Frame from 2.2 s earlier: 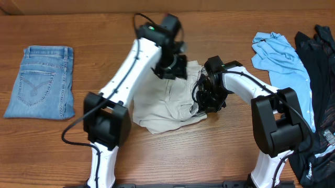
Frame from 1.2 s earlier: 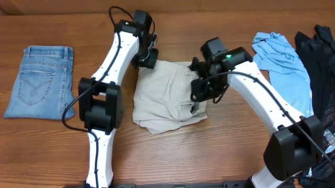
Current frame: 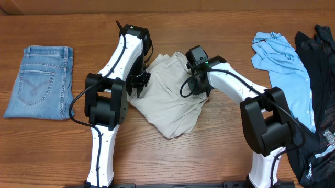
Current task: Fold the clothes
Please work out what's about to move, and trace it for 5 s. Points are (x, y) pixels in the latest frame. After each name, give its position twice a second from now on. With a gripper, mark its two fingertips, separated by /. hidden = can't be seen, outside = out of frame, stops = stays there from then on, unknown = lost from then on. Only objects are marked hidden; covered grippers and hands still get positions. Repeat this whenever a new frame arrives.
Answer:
beige shorts: (169, 95) (169, 95) (169, 96) (169, 98) (146, 93) (88, 78) (57, 68) (50, 68) (47, 74) stops
robot's left gripper: (131, 95)/(138, 96) (132, 55)/(155, 60) (149, 57)/(166, 68) (164, 72)/(165, 72) (139, 69)/(140, 69) (65, 55)/(66, 55) (27, 47)/(28, 46) (3, 53)/(18, 50) (3, 56)/(32, 47) (67, 45)/(93, 42) (97, 58)/(122, 61)
robot's right gripper: (198, 89)/(205, 86) (200, 72)/(211, 69) (200, 76)/(211, 73) (200, 78)/(210, 75) (201, 79)/(212, 77) (204, 80)/(215, 78) (204, 80)/(215, 78) (204, 80)/(215, 78) (204, 81)/(215, 78) (186, 70)/(209, 66) (204, 61)/(227, 61)

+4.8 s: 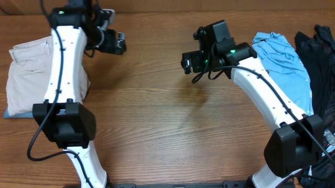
robot's left gripper: (100, 47)/(125, 49) (89, 60)/(116, 62) (75, 77)/(108, 81) (69, 113)/(106, 119) (73, 123)/(108, 128) (74, 126)/(109, 131) stops
robot's right gripper: (183, 64)/(206, 60) (227, 60)/(252, 64) (235, 75)/(262, 77) (250, 108)/(281, 108) (248, 118)/(279, 119) (248, 118)/(279, 119) (247, 114)/(276, 114) (239, 105)/(267, 101) (232, 108)/(259, 104) stops

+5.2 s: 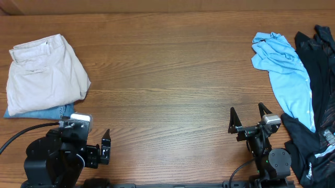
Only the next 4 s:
robot's left gripper: (74, 126)/(109, 132) (79, 129)/(112, 133) (90, 113)/(119, 115) (93, 109)/(121, 111) stops

